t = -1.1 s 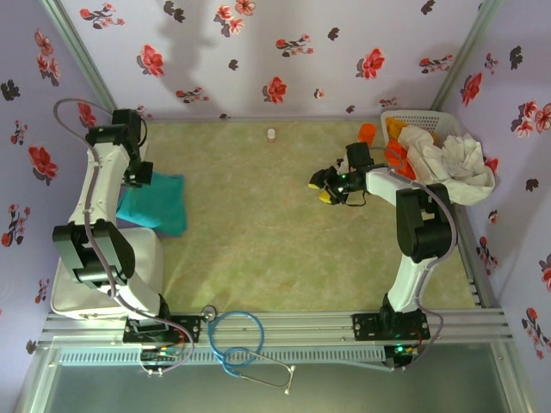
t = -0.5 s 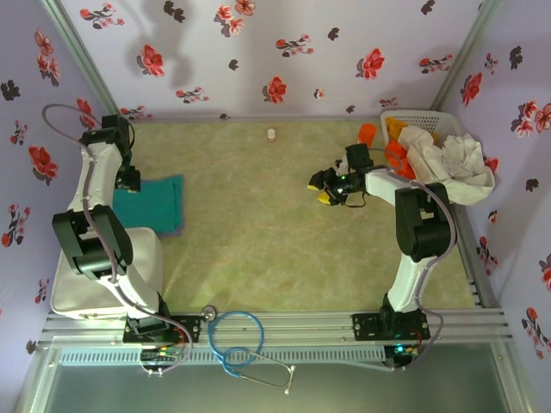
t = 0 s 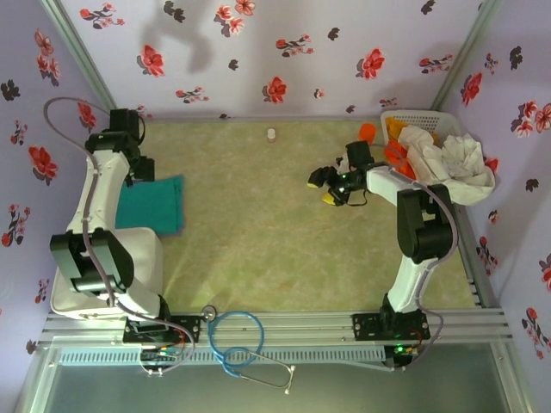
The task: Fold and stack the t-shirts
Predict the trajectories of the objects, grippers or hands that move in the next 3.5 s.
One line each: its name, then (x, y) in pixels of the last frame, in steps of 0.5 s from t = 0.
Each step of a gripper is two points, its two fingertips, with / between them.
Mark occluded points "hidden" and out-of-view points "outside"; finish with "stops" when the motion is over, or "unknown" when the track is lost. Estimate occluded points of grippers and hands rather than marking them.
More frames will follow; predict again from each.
robot's left gripper: (111, 175)/(142, 176) (142, 179)/(174, 175) (150, 197)/(180, 193) (152, 195)/(182, 193) (150, 191)/(180, 188) (154, 190)/(183, 189) stops
robot's right gripper: (310, 185)/(322, 197) (333, 162)/(358, 172) (360, 180)/(391, 185) (366, 182)/(397, 185) (371, 180)/(401, 184) (379, 174)/(409, 182) (372, 175)/(402, 179) (370, 175)/(400, 177)

